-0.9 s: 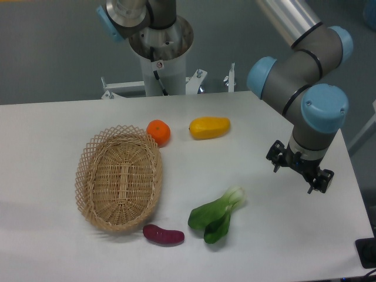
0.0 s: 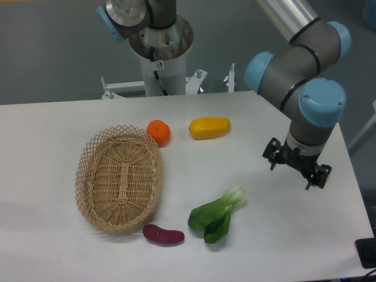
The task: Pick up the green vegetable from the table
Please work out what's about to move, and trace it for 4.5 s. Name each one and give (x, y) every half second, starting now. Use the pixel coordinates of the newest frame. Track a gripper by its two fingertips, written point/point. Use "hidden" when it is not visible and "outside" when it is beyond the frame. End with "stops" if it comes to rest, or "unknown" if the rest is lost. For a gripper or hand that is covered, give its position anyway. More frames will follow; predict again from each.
green bok choy: (217, 214) (217, 214) (217, 214) (217, 214) (216, 212) (221, 207) (235, 199) (252, 191) (271, 187) (281, 184)
gripper: (307, 188)/(275, 169) (267, 188)/(237, 170) (243, 201)/(215, 183) (238, 213)/(212, 195) (228, 216)/(202, 198) (220, 212)/(211, 206) (228, 204)/(219, 198) (258, 201)/(247, 196) (273, 193)/(264, 189) (282, 192)/(275, 187)

